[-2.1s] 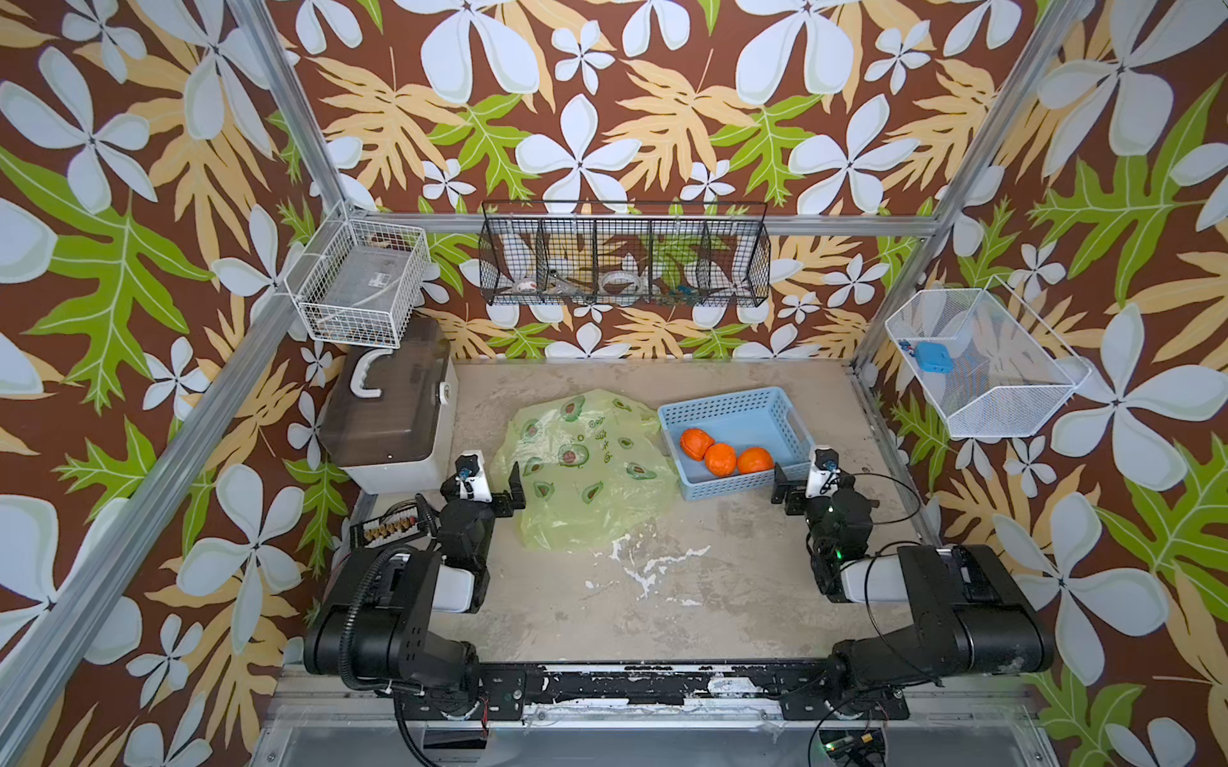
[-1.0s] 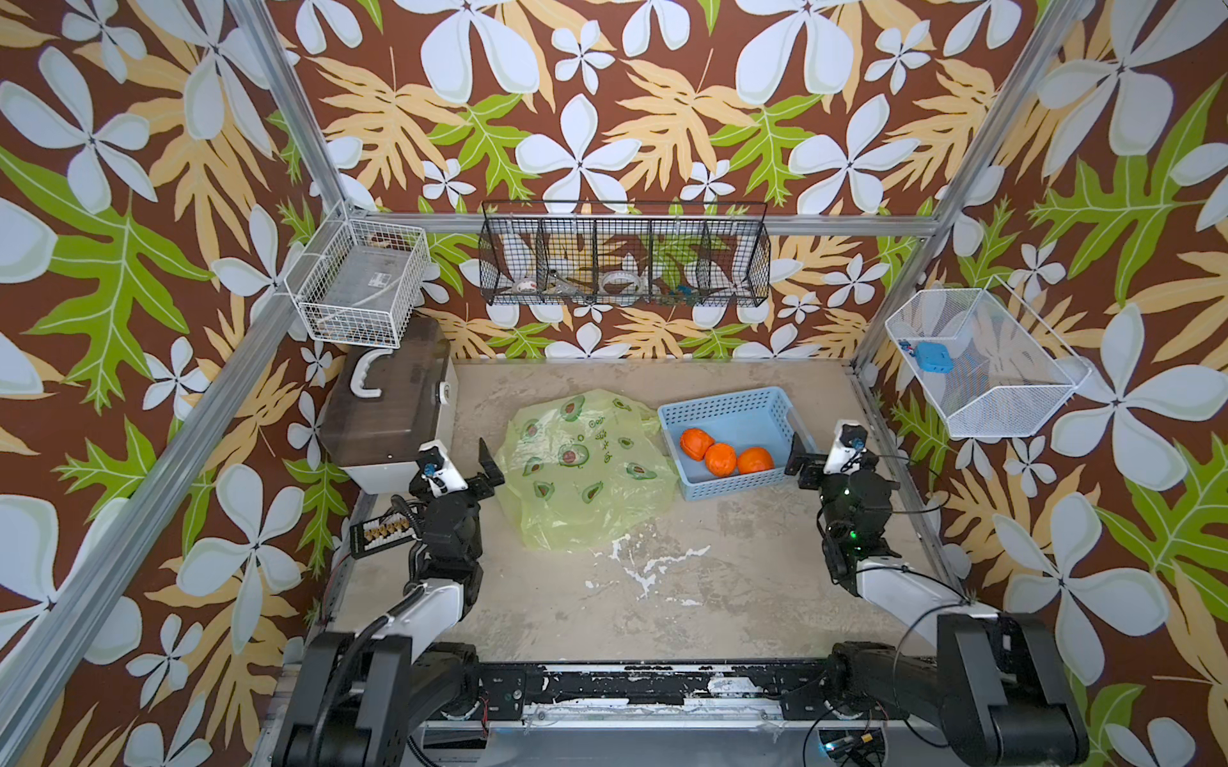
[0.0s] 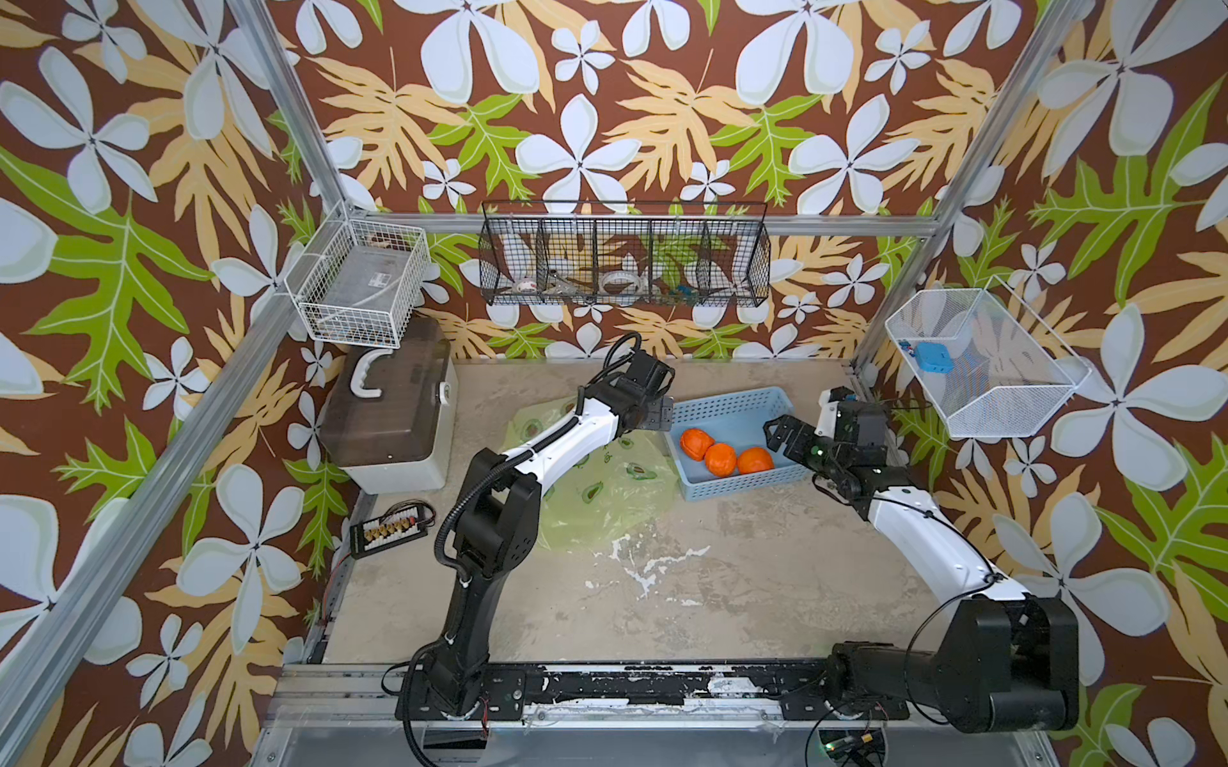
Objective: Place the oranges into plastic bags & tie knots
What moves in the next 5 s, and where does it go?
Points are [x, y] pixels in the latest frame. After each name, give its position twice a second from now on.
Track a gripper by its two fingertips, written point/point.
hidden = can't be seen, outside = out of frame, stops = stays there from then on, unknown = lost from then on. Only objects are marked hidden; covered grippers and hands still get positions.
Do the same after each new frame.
yellow-green plastic bag: [585, 470] [591, 475] [603, 480] [609, 483] [610, 482] [609, 481] [609, 488] [610, 492] [608, 479] stops
robot's left gripper: [619, 410]/[664, 414] [629, 444]/[632, 444] [619, 427]/[621, 427] [626, 424]/[627, 425] [629, 424]/[630, 425] [629, 427]/[630, 428] [618, 433]/[631, 446] [615, 435]/[653, 458] [617, 447]/[621, 449] [594, 424]/[596, 425] [606, 425]/[607, 425]
robot's right gripper: [766, 425]/[804, 444] [763, 421]/[800, 440] [720, 412]/[755, 424] [673, 414]/[699, 424] [673, 420]/[695, 433] [628, 411]/[648, 431] [627, 410]/[628, 412] [621, 408]/[622, 409] [618, 413]/[620, 414] [682, 401]/[705, 419] [704, 410]/[742, 419]

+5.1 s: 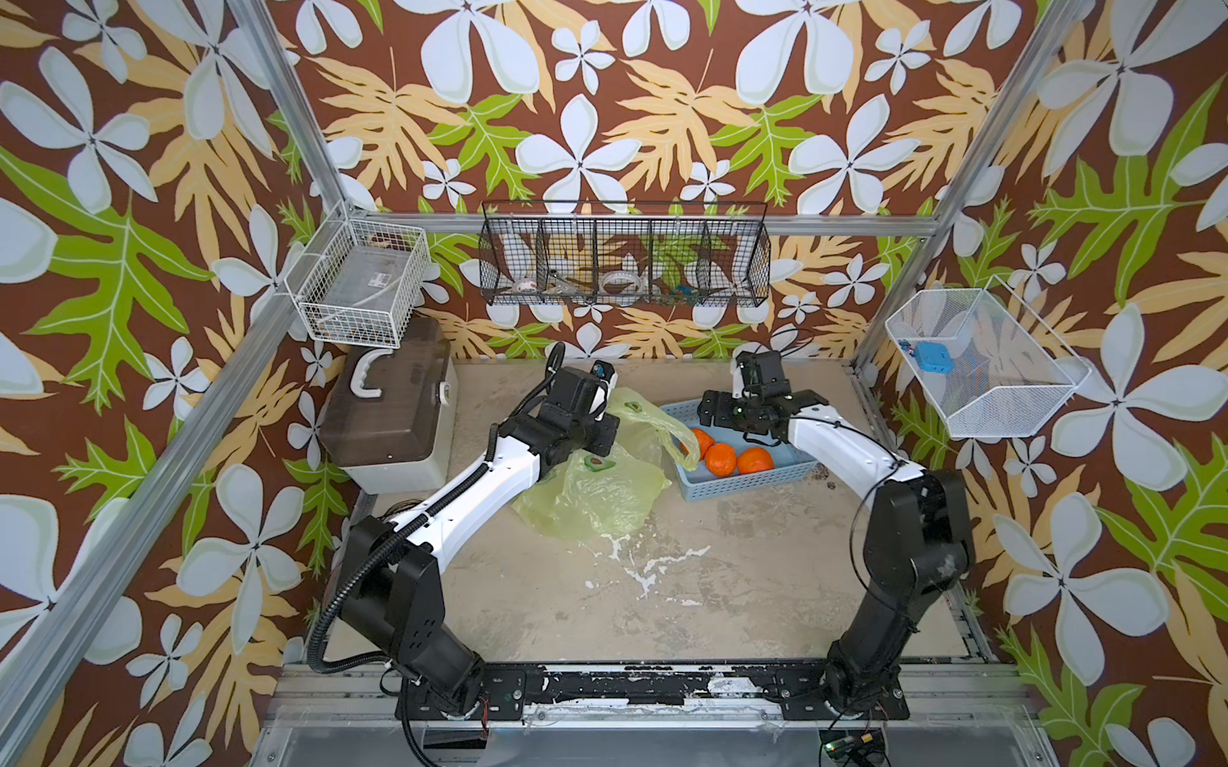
yellow-green plastic bag: [601, 474] [602, 476] [599, 479] [597, 483] [608, 483] [622, 479] [633, 481] [633, 460] [632, 449] [626, 453] [630, 460]
orange: [697, 443] [698, 443] [715, 421] [668, 466] [641, 480] [614, 495] [614, 504] [627, 503] [629, 504] [611, 506] [601, 508]
robot's left gripper: [607, 425]/[608, 425] [611, 431]/[612, 431] [610, 435]/[611, 435] [617, 440]/[618, 441] [631, 443]/[632, 444] [619, 440]/[620, 441] [625, 438]/[626, 439] [600, 416]/[601, 416] [573, 417]/[575, 418] [564, 416]/[565, 417] [575, 429]/[576, 429]
robot's right gripper: [698, 410]/[737, 417] [680, 439]/[712, 439] [704, 414]/[726, 416] [659, 461]/[679, 459] [631, 452]/[650, 452] [677, 434]/[709, 431] [704, 420]/[736, 425] [687, 461]/[700, 453] [712, 418]/[719, 416] [775, 398]/[801, 419] [747, 443]/[783, 456]

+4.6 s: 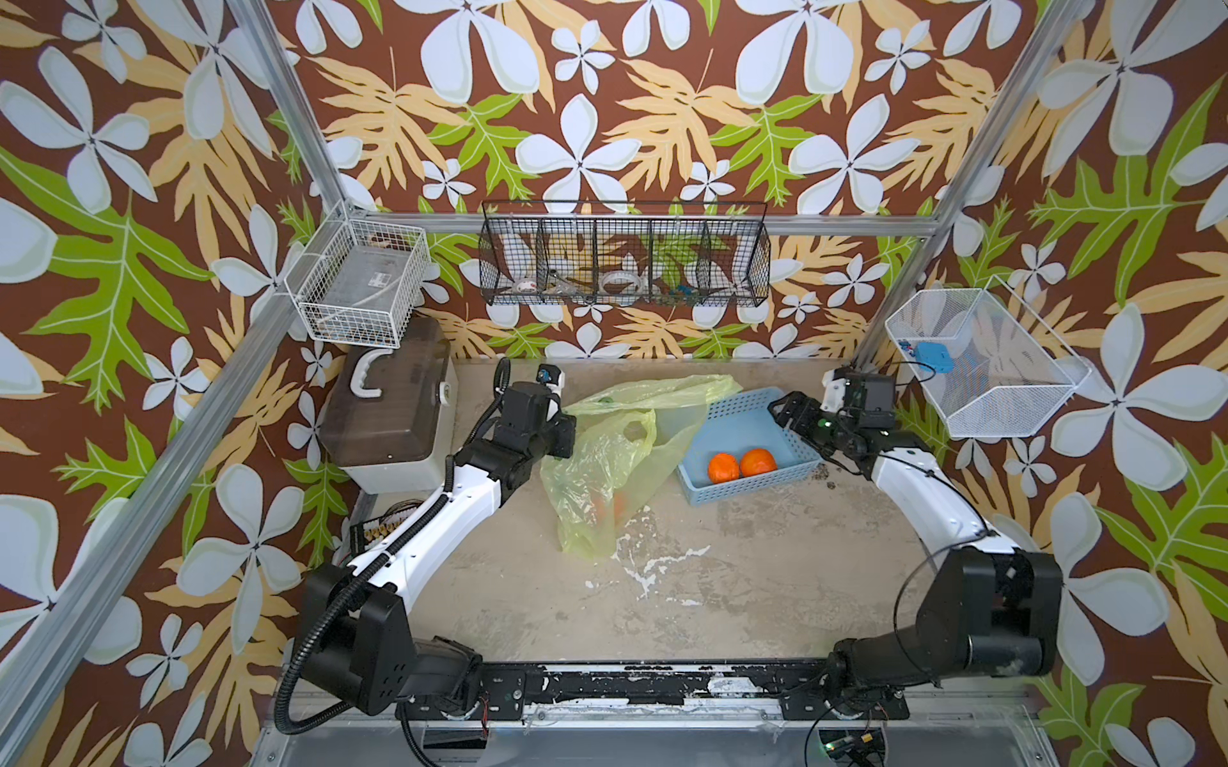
yellow-green plastic bag: [624, 453] [632, 462] [638, 466] [637, 464] [634, 463] [627, 470] stops
orange: [721, 466] [725, 471] [719, 472] [713, 473] [712, 474] [712, 474] [712, 474] [715, 474] [717, 478] [737, 447] [670, 441]
orange: [758, 462] [761, 472] [756, 477] [753, 477] [754, 440] [671, 435] [647, 449] [642, 459] stops
robot's left gripper: [564, 421]/[565, 421] [576, 428]/[577, 428] [578, 417]/[579, 417] [579, 415]/[580, 416] [580, 418]/[581, 418] stops
robot's right gripper: [769, 407]/[798, 427] [745, 447]/[780, 460] [736, 446]/[772, 457] [733, 473]/[764, 480] [756, 414]/[778, 420] [650, 424]/[669, 423] [625, 421]/[664, 416] [738, 435]/[774, 446] [696, 461]/[731, 467] [722, 442]/[740, 447] [680, 417]/[697, 417]

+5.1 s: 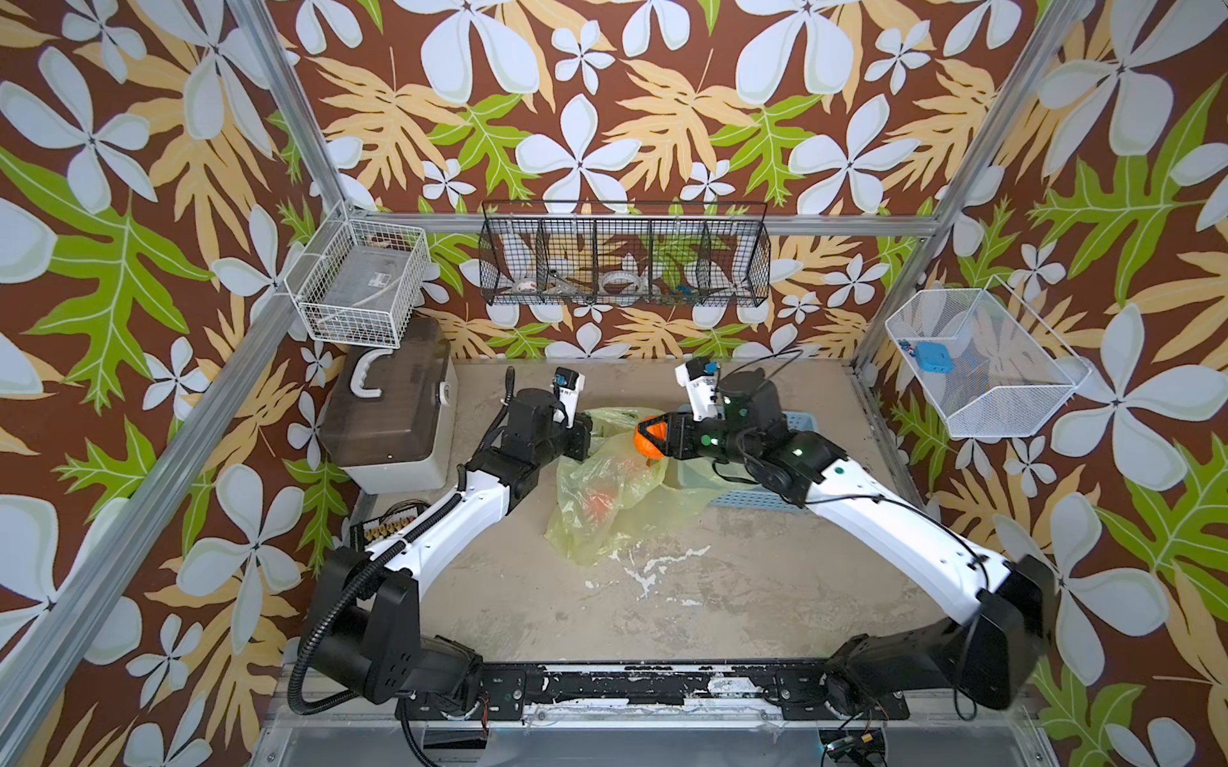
blue plastic basket: [754, 456] [754, 456] [750, 456] [759, 424] [761, 413] [763, 405] stops
orange: [652, 439] [656, 495] [622, 508] [620, 510] [624, 510] [628, 510] [629, 510] [628, 510] [625, 506] stops
orange: [635, 462] [633, 458] [614, 464] [609, 461] [612, 464] [616, 468] [617, 469] [615, 465] stops
robot's left gripper: [590, 419]/[591, 419] [588, 416]/[589, 416] [558, 397]/[559, 397] [585, 411]/[586, 411] [606, 417]/[607, 417] [612, 415]/[613, 416] [610, 417]/[613, 418] [540, 371]/[574, 378] [539, 385]/[571, 392] [549, 405]/[580, 413] [554, 407]/[585, 416]
robot's right gripper: [642, 426]/[660, 425] [666, 415]/[703, 412] [718, 504]/[735, 509] [695, 462]/[707, 470] [749, 424]/[768, 434] [676, 449]/[696, 457] [663, 440]/[670, 444] [684, 425]/[685, 425] [654, 444]/[675, 451] [677, 458]/[706, 464] [666, 466]/[691, 474]

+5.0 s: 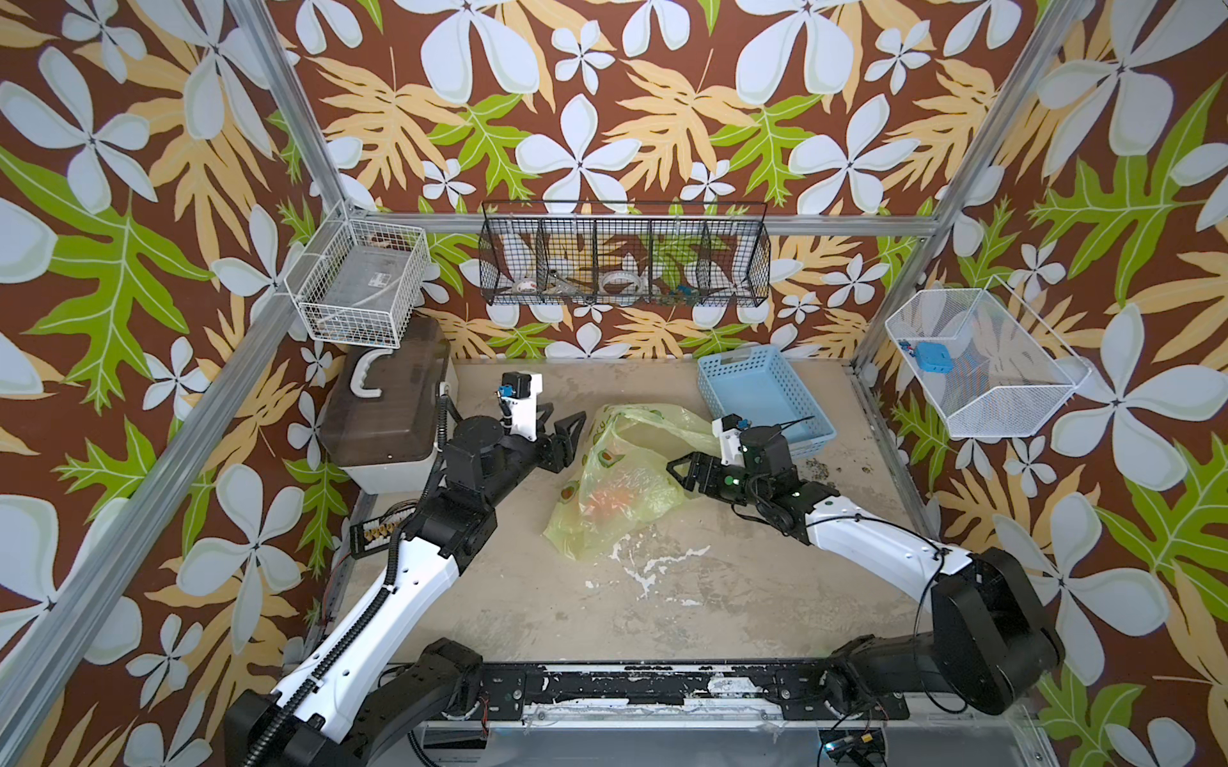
yellow-green plastic bag: [624, 477] [624, 477] [624, 481] [628, 473] [632, 466] [628, 459] [630, 442] [638, 432] [639, 431] [634, 435] [625, 449]
orange: [597, 504] [597, 504] [597, 504] [596, 506] [598, 511] [602, 518] [615, 523] [638, 527] [643, 526] [634, 532] [623, 547]
orange: [622, 499] [622, 499] [620, 499] [619, 495] [615, 498] [616, 505] [626, 513] [645, 516] [649, 514] [639, 520] [629, 533]
orange: [612, 458] [614, 458] [614, 454] [617, 464] [622, 472] hidden [624, 499] [637, 500] [639, 499] [632, 504] [621, 518]
robot's left gripper: [554, 407]/[585, 415] [559, 409]/[588, 418] [565, 409]/[593, 417] [582, 397]/[610, 407] [617, 426]/[647, 448] [647, 412]/[669, 425] [640, 400]/[642, 401] [643, 407]/[655, 416] [640, 397]/[653, 404] [634, 412]/[636, 413] [627, 446]/[628, 447]
robot's right gripper: [668, 467]/[694, 476] [668, 455]/[687, 469] [671, 447]/[676, 455] [681, 394]/[682, 395] [657, 387]/[658, 387] [636, 387]/[637, 387] [660, 380]/[661, 380] [648, 366]/[650, 366] [637, 368]/[639, 368] [640, 354]/[658, 354] [668, 343]/[705, 352]

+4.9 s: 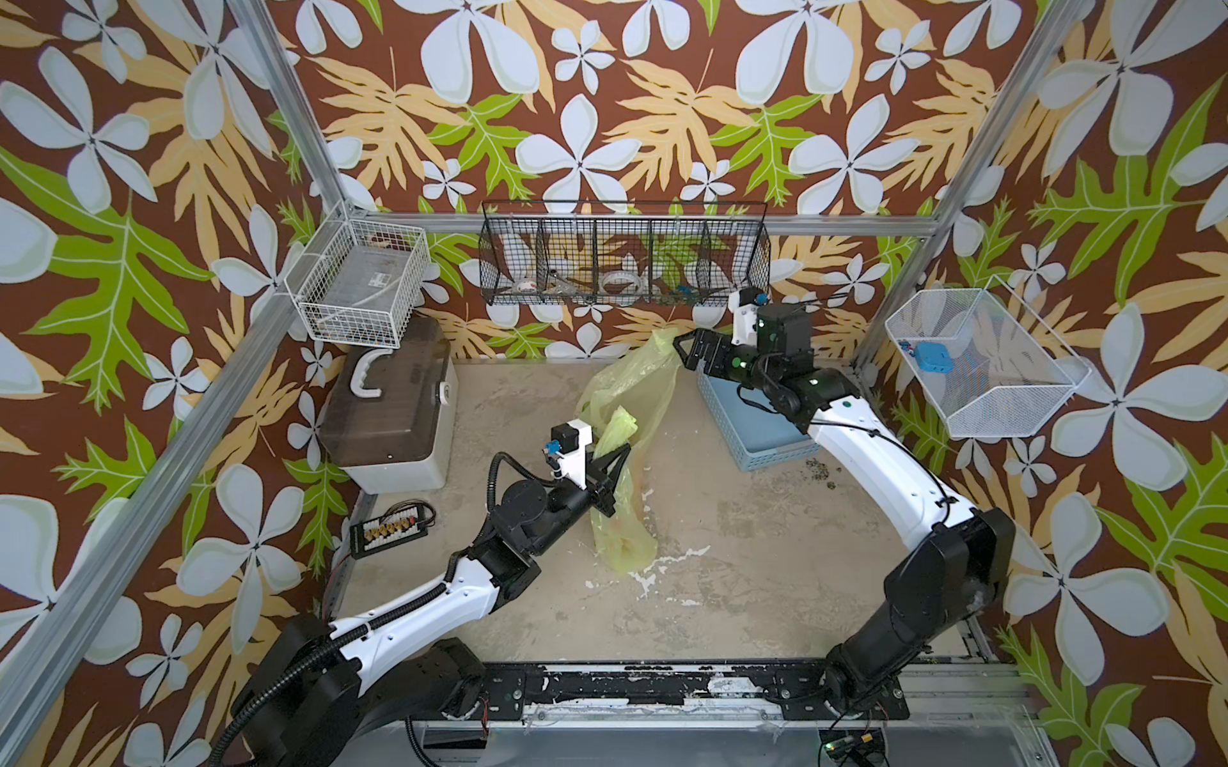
yellow-green plastic bag: [626, 449] [624, 453] [626, 451] [639, 436] [644, 445] [643, 458] [643, 458] [642, 461] [640, 466] [637, 477] [639, 481]
orange: [624, 546] [622, 548] [623, 548] [628, 510] [621, 499] [612, 512] stops
orange: [629, 533] [627, 535] [627, 535] [644, 495] [650, 491] [645, 506] stops
orange: [622, 518] [620, 520] [621, 520] [652, 481] [677, 483] [681, 499] stops
robot's left gripper: [627, 446]/[628, 446] [629, 451]/[631, 452] [632, 453]/[633, 454] [605, 407]/[606, 407] [606, 391]/[606, 391] [615, 407]/[616, 407] [616, 411]/[616, 411] [616, 410]/[616, 410] [624, 404]/[624, 405] [641, 433]/[642, 434] [642, 441]/[643, 442]
robot's right gripper: [674, 341]/[712, 351] [644, 340]/[683, 344] [644, 340]/[678, 341] [700, 313]/[703, 313] [691, 390]/[693, 390] [677, 382]/[707, 373] [692, 383]/[720, 376] [700, 398]/[725, 393] [677, 381]/[679, 380] [625, 405]/[627, 403] [634, 429]/[635, 427]

